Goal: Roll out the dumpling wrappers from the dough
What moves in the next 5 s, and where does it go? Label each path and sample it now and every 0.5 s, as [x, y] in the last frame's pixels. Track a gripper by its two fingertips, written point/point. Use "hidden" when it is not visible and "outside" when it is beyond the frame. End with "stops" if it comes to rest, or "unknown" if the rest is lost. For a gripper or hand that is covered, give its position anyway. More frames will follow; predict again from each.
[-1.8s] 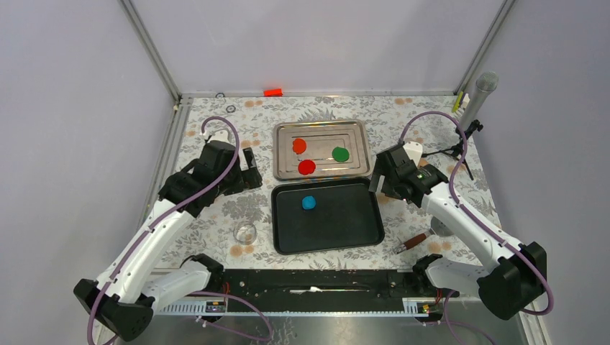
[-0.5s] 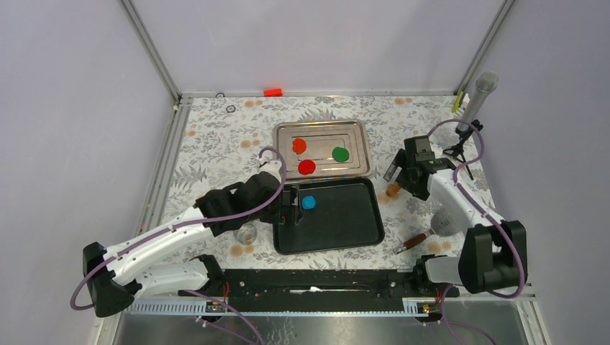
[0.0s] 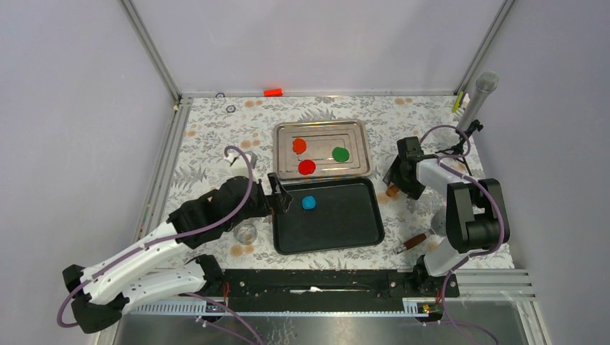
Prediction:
wooden dough roller: [401, 176] [401, 177] [400, 172] [372, 174] [349, 181] [334, 186] [325, 191] [322, 192] [320, 192] [318, 187] [312, 171]
robot's left gripper: [264, 198]/[291, 196] [252, 197]/[280, 190] [277, 172]/[301, 165] [299, 171]/[319, 169] [303, 170]/[321, 165] [306, 177]/[325, 169] [310, 184]/[327, 174] [311, 191]/[322, 183] [318, 193]/[326, 189] [319, 186]/[325, 182] [309, 171]/[313, 171]
robot's right gripper: [390, 184]/[409, 195] [397, 184]/[401, 187] [394, 182]/[400, 185] [373, 188]/[378, 189] [352, 198]/[358, 195] [344, 202]/[349, 198] [340, 203]/[343, 197] [339, 202]/[343, 195] [338, 202]/[342, 195] [338, 206]/[353, 181] [330, 183]/[346, 169]

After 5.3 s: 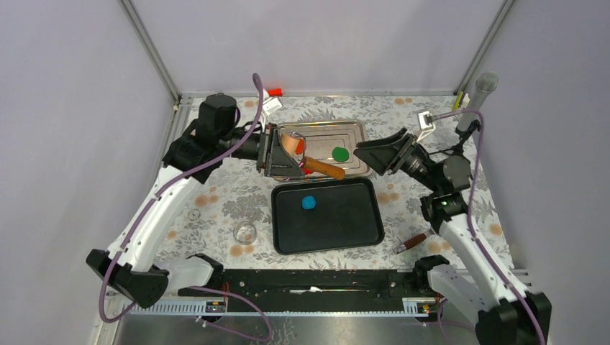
wooden dough roller: [308, 160] [303, 154] [308, 152] [309, 153] [310, 153] [309, 157] [306, 163] [304, 168] [297, 167] stops
robot's left gripper: [302, 168]/[305, 172] [299, 164]/[300, 170] [304, 160]/[304, 165] [307, 162]/[306, 165] [307, 163]/[307, 166] [307, 161]/[307, 167] [280, 149]/[291, 148] [284, 164]/[292, 160] [294, 164]/[291, 161] [296, 172]/[296, 169] [300, 170]/[300, 168]
robot's right gripper: [354, 149]/[357, 143] [358, 162]/[350, 149] [338, 173]/[329, 159] [332, 171]/[323, 161] [328, 168]/[324, 164] [325, 163]/[322, 160] [326, 175]/[327, 176] [327, 173]/[327, 174] [320, 170]/[319, 171] stops

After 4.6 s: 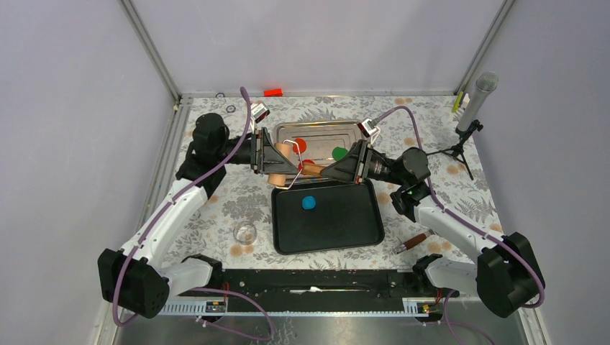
wooden dough roller: [297, 168] [299, 169] [299, 168] [299, 168] [298, 167] [298, 167] [298, 167] [307, 177] [316, 182] [319, 187] [318, 193]
robot's left gripper: [298, 170]/[298, 169] [301, 171]/[301, 168] [300, 171]/[301, 167] [300, 172]/[302, 168] [299, 170]/[301, 167] [299, 169]/[300, 165] [297, 170]/[303, 163] [255, 158]/[278, 152] [240, 198]/[265, 188] [245, 208]/[268, 196] [249, 209]/[271, 197]
robot's right gripper: [320, 172]/[319, 171] [321, 175]/[319, 174] [322, 176]/[319, 173] [321, 174]/[319, 173] [319, 172]/[318, 172] [319, 171]/[318, 171] [318, 171]/[317, 171] [322, 180]/[325, 182] [329, 185]/[336, 187] [324, 182]/[330, 187] [318, 190]/[324, 195]

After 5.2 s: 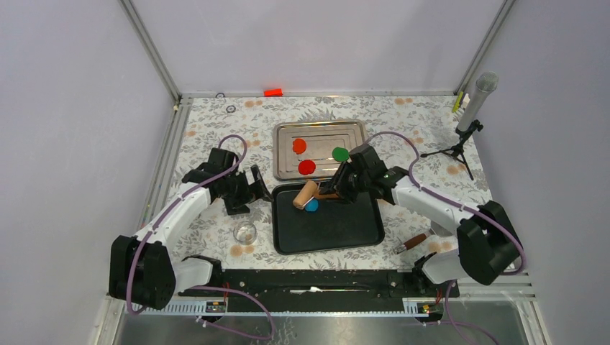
wooden dough roller: [317, 195] [325, 198] [328, 197] [349, 236] [348, 235] [342, 227] [340, 218] [337, 207] [328, 193] [327, 199] [327, 199]
blue dough ball: [311, 204] [323, 218] [332, 232] [330, 231] [328, 229] [321, 223] [315, 217] [309, 212] stops
robot's left gripper: [249, 210]/[272, 198] [250, 208]/[273, 197] [251, 208]/[274, 197] [252, 202]/[275, 191] [253, 202]/[276, 192] [254, 204]/[278, 194] [261, 211]/[283, 204] [261, 210]/[282, 204] [260, 203]/[282, 196] [261, 206]/[280, 202] [263, 211]/[274, 209]
robot's right gripper: [321, 193]/[327, 197] [338, 210]/[345, 215] [332, 197]/[338, 200] [357, 239]/[364, 243] [352, 233]/[358, 237] [346, 223]/[353, 227] [344, 214]/[351, 218] [340, 204]/[347, 207] [330, 189]/[337, 192] [329, 198]/[337, 201] [332, 200]/[339, 202]

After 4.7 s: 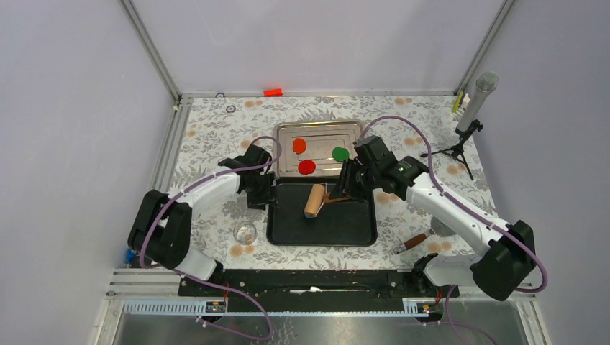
wooden dough roller: [327, 199] [326, 199] [326, 200] [323, 204] [323, 208] [320, 194] [322, 197] [323, 201] [325, 205] [333, 206] [340, 207]
robot's right gripper: [330, 197]/[337, 199] [331, 199]/[339, 202] [327, 197]/[335, 199] [322, 201]/[330, 203] [325, 207]/[333, 208] [323, 192]/[330, 193] [323, 200]/[331, 201] [321, 201]/[328, 202] [327, 205]/[335, 207] [336, 207]/[344, 209] [337, 207]/[346, 208]

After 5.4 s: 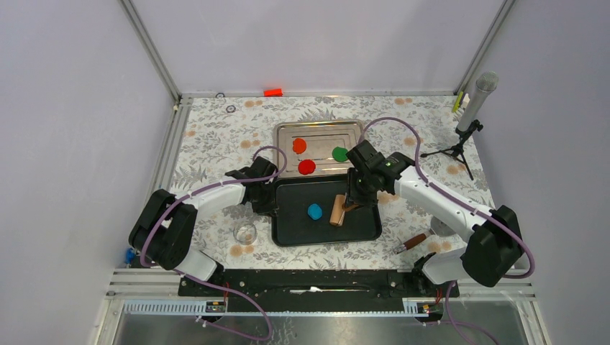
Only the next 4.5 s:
wooden dough roller: [347, 208] [330, 205] [327, 204] [326, 205] [327, 206] [327, 207] [319, 204] stops
robot's right gripper: [346, 206]/[355, 207] [328, 196]/[335, 197] [329, 204]/[337, 206] [329, 204]/[337, 206] [325, 204]/[333, 206] [330, 207]/[337, 209] [322, 204]/[329, 206] [330, 208]/[337, 210] [324, 205]/[331, 207] [333, 210]/[340, 212]

